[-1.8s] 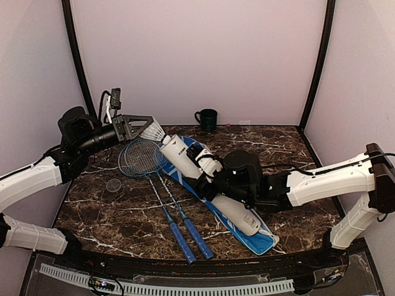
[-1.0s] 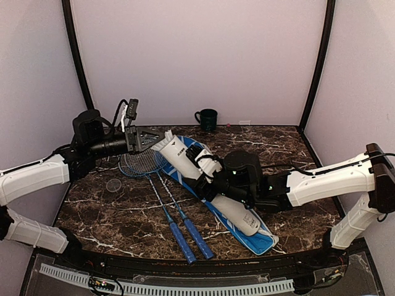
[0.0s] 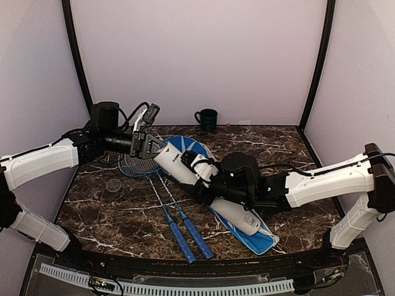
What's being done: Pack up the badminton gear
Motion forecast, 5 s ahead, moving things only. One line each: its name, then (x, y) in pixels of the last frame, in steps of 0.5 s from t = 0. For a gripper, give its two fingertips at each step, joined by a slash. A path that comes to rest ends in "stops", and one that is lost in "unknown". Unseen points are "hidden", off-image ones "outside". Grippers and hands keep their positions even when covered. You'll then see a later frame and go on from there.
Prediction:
robot's left gripper: (173, 152)/(173, 152) (174, 158)/(173, 158) (170, 154)/(170, 154) (150, 137)/(151, 139) (129, 124)/(136, 128) (96, 148)/(109, 142) (95, 178)/(100, 176) (114, 183)/(120, 183) (117, 185)/(123, 185) (118, 186)/(122, 186) (120, 187)/(121, 187)

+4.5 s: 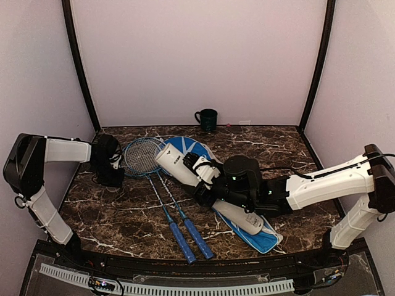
clear plastic tube lid: (113, 185) (116, 184) (119, 182) (122, 181) (125, 179) (128, 178) (131, 176) (134, 175) (137, 173) (140, 172) (143, 170)
robot's left gripper: (118, 186)/(121, 186) (120, 187)/(121, 187) (119, 178)/(120, 178) (123, 156)/(123, 156) (133, 145)/(134, 145) (140, 141)/(140, 141) (148, 144)/(148, 144) (158, 150)/(158, 150) (160, 153)/(160, 153) (161, 156)/(161, 156) (161, 158)/(161, 158)

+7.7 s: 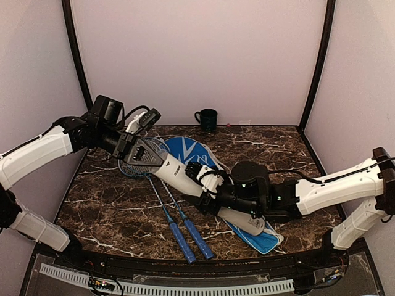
clear plastic tube lid: (159, 162) (159, 165) (159, 167) (159, 169) (161, 165) (162, 162) (155, 184) (147, 206) (142, 217) (139, 221) (139, 223)
robot's left gripper: (162, 164)/(162, 164) (165, 166)/(165, 166) (165, 171)/(164, 171) (166, 175)/(163, 174) (168, 173)/(163, 172) (168, 166)/(163, 165) (163, 158)/(159, 157) (162, 148)/(157, 146) (155, 140)/(155, 140) (129, 172)/(136, 171) (128, 210)/(139, 210)
robot's right gripper: (182, 195)/(194, 175) (183, 196)/(195, 175) (182, 196)/(194, 174) (182, 199)/(193, 176) (183, 197)/(195, 175) (183, 194)/(196, 172) (182, 191)/(196, 169) (182, 190)/(195, 169) (182, 190)/(196, 169) (184, 188)/(198, 168) (186, 185)/(201, 166)

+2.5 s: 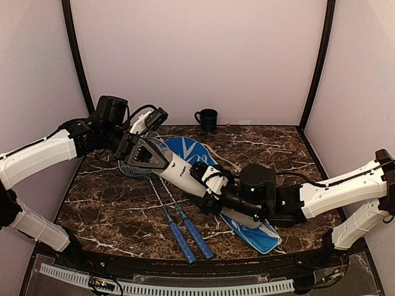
clear plastic tube lid: (162, 162) (155, 183) (148, 205) (142, 217) (139, 221) (139, 223) (140, 225) (141, 227) (141, 229) (142, 231) (143, 233)
robot's left gripper: (168, 167)/(164, 165) (163, 158)/(159, 157) (162, 148)/(157, 147) (157, 141)/(156, 140) (130, 170)/(137, 169) (128, 209)/(139, 209) (129, 209)/(142, 208) (127, 214)/(141, 213) (123, 219)/(136, 215) (126, 220)/(137, 215) (126, 224)/(135, 219)
robot's right gripper: (183, 194)/(196, 172) (182, 191)/(196, 170) (182, 190)/(195, 169) (182, 190)/(196, 169) (184, 188)/(198, 168) (185, 185)/(201, 166) (192, 174)/(208, 157) (193, 185)/(205, 169) (170, 172)/(186, 160) (143, 212)/(157, 206) (137, 217)/(150, 214)

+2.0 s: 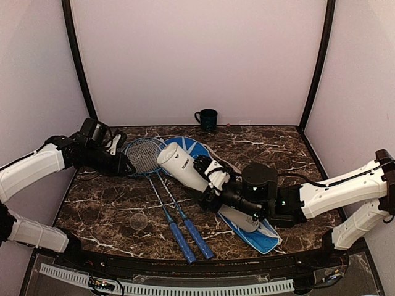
white shuttlecock tube: (207, 187) (208, 188) (208, 189) (208, 190) (209, 191) (209, 192) (209, 193) (209, 193) stops
clear plastic tube lid: (139, 221) (139, 223) (140, 225) (141, 227) (141, 229) (142, 231) (143, 233) (143, 235) (144, 237) (144, 239) (145, 241)
robot's left gripper: (129, 172)/(136, 171) (128, 210)/(139, 210) (129, 209)/(142, 208) (127, 215)/(141, 213) (123, 219)/(135, 215) (126, 220)/(136, 215) (126, 224)/(135, 220) (130, 224)/(135, 221) (132, 224)/(136, 221) (129, 223)/(136, 220) (132, 209)/(142, 207)
robot's right gripper: (184, 188)/(198, 168) (186, 185)/(201, 166) (192, 173)/(208, 157) (193, 185)/(205, 170) (168, 172)/(183, 161) (142, 213)/(157, 208) (138, 217)/(150, 214) (136, 221)/(147, 219) (131, 213)/(141, 212) (143, 214)/(155, 210) (150, 218)/(162, 212)

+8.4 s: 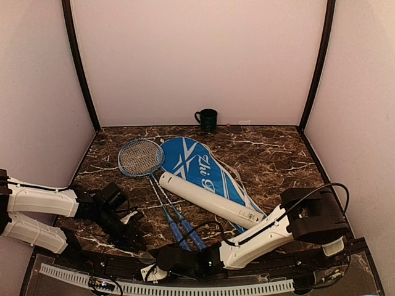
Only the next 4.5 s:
clear plastic tube lid: (147, 257) (146, 253) (146, 249) (149, 241) (154, 232) (155, 230) (155, 231) (156, 232) (157, 233) (159, 234)
robot's left gripper: (139, 251)/(146, 250) (138, 251)/(145, 249) (137, 250)/(144, 249) (139, 249)/(146, 248) (140, 224)/(150, 224) (147, 221)/(158, 221) (155, 221)/(165, 222) (156, 239)/(164, 240) (159, 235)/(167, 237) (169, 234)/(176, 235)
robot's right gripper: (154, 263)/(150, 251) (151, 261)/(149, 255) (149, 256)/(148, 253) (145, 247)/(145, 247) (157, 196)/(163, 189) (157, 225)/(166, 217) (161, 234)/(169, 226) (170, 245)/(176, 235) (170, 259)/(173, 246) (172, 262)/(173, 247)

